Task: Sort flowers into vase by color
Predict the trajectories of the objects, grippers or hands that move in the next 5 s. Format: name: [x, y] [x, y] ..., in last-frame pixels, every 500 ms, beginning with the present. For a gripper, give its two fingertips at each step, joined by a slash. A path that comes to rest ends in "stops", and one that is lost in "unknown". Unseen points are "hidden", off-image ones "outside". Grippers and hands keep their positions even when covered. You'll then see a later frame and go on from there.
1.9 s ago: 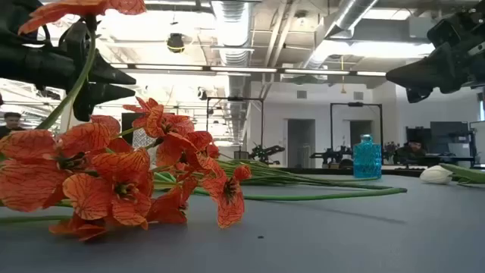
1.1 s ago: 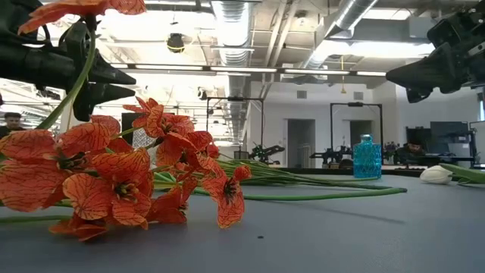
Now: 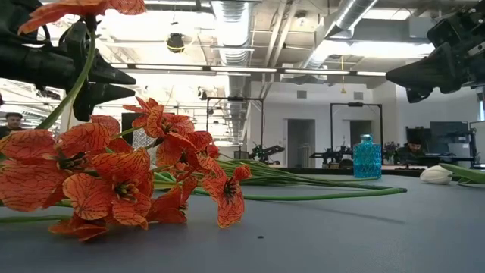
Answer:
white small-blossom flower sprig: [231, 167] [231, 167] [231, 167] [231, 167] [231, 167] [231, 167] [231, 167] [231, 167] [231, 167] [225, 127] [217, 78]
robot's left gripper: [134, 92]/[135, 82] [134, 92]/[135, 82] [135, 83]/[135, 70] [143, 28]/[141, 14] [167, 23]/[167, 10] [161, 32]/[162, 21] [162, 38]/[164, 28] [159, 45]/[163, 37] [157, 49]/[162, 41] [156, 50]/[161, 42] [152, 24]/[155, 14]
robot's right gripper: [388, 80]/[386, 81] [388, 79]/[386, 81] [387, 79]/[385, 81] [384, 9]/[383, 13] outside [257, 34]/[258, 37] [258, 131]/[258, 132] [257, 166]/[254, 162] [251, 169]/[249, 166] [246, 166]/[246, 166] [258, 112]/[258, 112]

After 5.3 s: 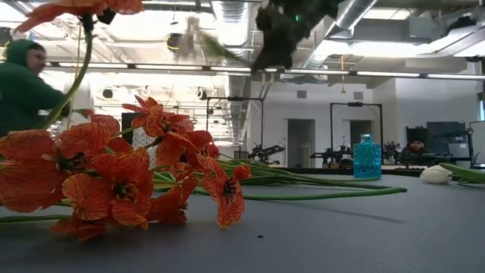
white small-blossom flower sprig: [212, 48] hidden hidden hidden [212, 2] [201, 7] [182, 14] [164, 21] [158, 35] [157, 57] [151, 80]
robot's left gripper: outside outside outside outside outside outside outside [167, 30]/[167, 30] [159, 60]/[159, 60] [157, 81]/[157, 81] [148, 102]/[153, 100]
robot's right gripper: [251, 67]/[252, 68] outside outside outside outside outside outside outside/[210, 24] outside/[209, 21] stops

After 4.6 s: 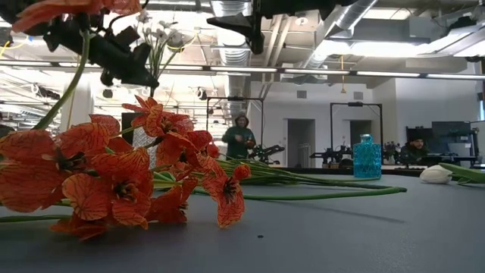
white small-blossom flower sprig: [157, 62] [150, 85] [145, 88] stops
robot's left gripper: [157, 84]/[157, 84] [143, 106]/[151, 102] [127, 76]/[132, 62] [83, 20]/outside [8, 99]/[26, 87] outside/[13, 162] outside/[25, 186] [33, 165]/[35, 165] outside outside outside
robot's right gripper: outside/[209, 22] outside/[209, 19] outside/[216, 9] outside outside/[237, 6] outside/[239, 14] outside/[240, 17] outside/[240, 18] outside/[239, 19] outside/[239, 22] outside

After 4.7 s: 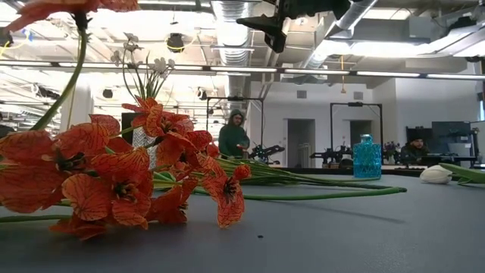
white small-blossom flower sprig: hidden hidden [202, 9] [176, 13] [178, 20] [196, 19] [203, 20] [205, 20] [208, 20] [215, 17] [202, 47]
robot's left gripper: outside outside outside outside outside outside outside outside outside [154, 6]/outside [138, 39]/[141, 22]
robot's right gripper: outside/[238, 20] outside outside outside outside outside/[208, 7] outside/[208, 7] outside/[205, 2] outside [225, 6]/[225, 6] [196, 57]/[196, 57]

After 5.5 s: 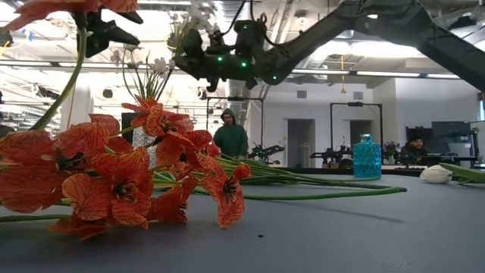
white small-blossom flower sprig: [184, 42] [184, 47] [180, 61] [172, 64] [166, 71] [162, 80] [161, 85] stops
robot's left gripper: [139, 42]/[142, 24] [141, 48]/[146, 32] [145, 54]/[149, 37] [144, 53]/[149, 36] [145, 53]/[149, 35] [145, 51]/[149, 33] [145, 52]/[149, 34] [145, 51]/[148, 34] [147, 50]/[148, 34] [147, 60]/[141, 41] [177, 40]/[174, 22]
robot's right gripper: [176, 60]/[176, 60] [177, 65]/[178, 66] [173, 74]/[174, 74] [162, 79]/[163, 79] [167, 89]/[168, 89] [154, 95]/[155, 95] [154, 106]/[160, 110] [161, 99]/[173, 105] [224, 88]/[229, 97] [337, 95]/[351, 104] [464, 143]/outside

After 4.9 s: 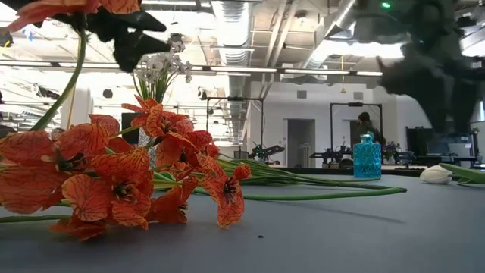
white tulip: [456, 175] [456, 175] [456, 175] [455, 175] [418, 128] hidden hidden hidden [197, 17] [195, 12] hidden
robot's left gripper: [171, 45]/[168, 28] [181, 53]/[180, 34] [182, 55]/[181, 35] [182, 54]/[180, 35] [179, 51]/[177, 30] [184, 39]/[182, 15] outside outside outside outside outside
robot's right gripper: [446, 135]/[470, 134] outside outside outside [437, 138]/[437, 138] [311, 40]/[311, 40] outside outside outside outside outside

